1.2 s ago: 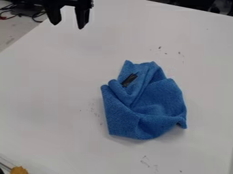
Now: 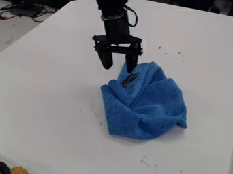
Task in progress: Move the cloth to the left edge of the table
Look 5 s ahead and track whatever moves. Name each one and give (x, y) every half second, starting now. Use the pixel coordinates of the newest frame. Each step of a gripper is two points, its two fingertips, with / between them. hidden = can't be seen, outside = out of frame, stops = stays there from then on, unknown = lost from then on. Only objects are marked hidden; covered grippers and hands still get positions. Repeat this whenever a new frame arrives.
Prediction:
blue cloth: (144, 102) (144, 102) (144, 102) (144, 102) (144, 102) (140, 98) (134, 94) (126, 89) (118, 89) (113, 90) (112, 90)
black robot gripper: (107, 69)/(130, 73) (113, 75)/(134, 79) (118, 79)/(132, 82) (122, 83)/(133, 86) (127, 86)/(130, 87) (121, 74)/(124, 74) (112, 63)/(115, 63) (97, 58)/(101, 58) (77, 66)/(82, 66) (60, 77)/(71, 76) (45, 79)/(66, 78)

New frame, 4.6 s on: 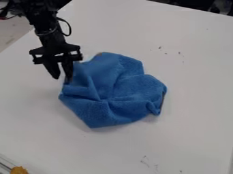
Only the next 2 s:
black robot gripper: (56, 79)/(69, 78) (42, 79)/(65, 78) (46, 72)/(74, 73) (78, 65)/(104, 68) (98, 61)/(123, 65)

